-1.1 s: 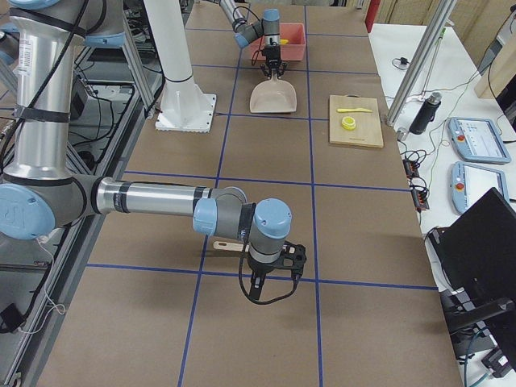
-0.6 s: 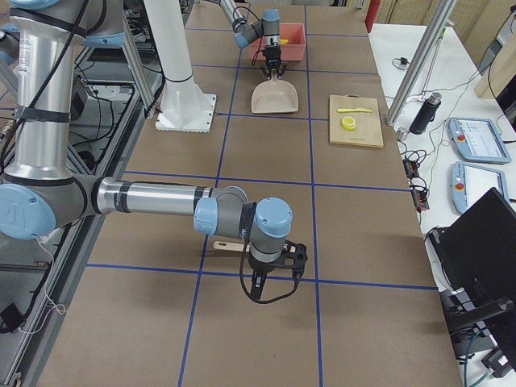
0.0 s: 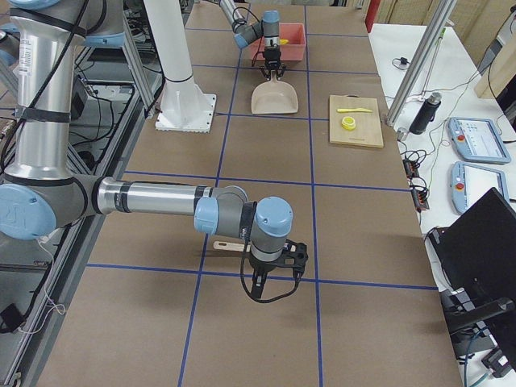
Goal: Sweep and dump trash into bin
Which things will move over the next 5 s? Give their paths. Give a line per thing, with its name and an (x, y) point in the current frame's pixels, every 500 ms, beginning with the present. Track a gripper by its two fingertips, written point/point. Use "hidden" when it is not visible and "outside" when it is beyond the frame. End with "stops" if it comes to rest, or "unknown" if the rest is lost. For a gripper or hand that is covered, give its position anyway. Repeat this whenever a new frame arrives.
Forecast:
robot's left gripper: (274, 88)/(274, 88) (274, 89)/(274, 89) (274, 89)/(274, 89) (281, 86)/(265, 87) (280, 79)/(263, 81) (285, 60)/(269, 63) (301, 43)/(286, 49) (304, 34)/(293, 40) (305, 10)/(300, 15) outside/(288, 5) outside/(275, 4)
robot's right gripper: (262, 264)/(256, 292) (262, 264)/(257, 292) (262, 264)/(257, 292) (262, 264)/(257, 293) (262, 264)/(257, 293) (262, 264)/(257, 293) (262, 264)/(257, 292) (263, 264)/(258, 292) (264, 263)/(259, 291) (270, 259)/(263, 286) (285, 252)/(278, 280)

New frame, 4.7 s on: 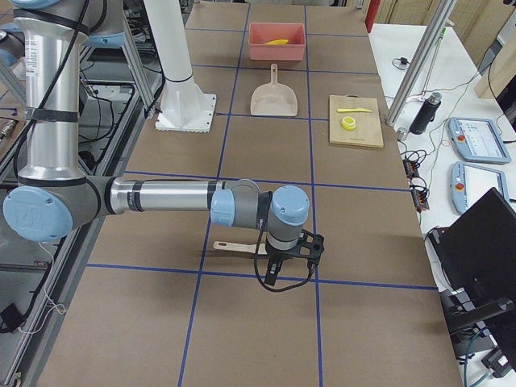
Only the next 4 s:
robot's left gripper: outside/(281, 4) outside/(272, 4) outside stops
robot's right gripper: (278, 253)/(271, 280) (286, 256)/(279, 283) (285, 260)/(278, 287) stops

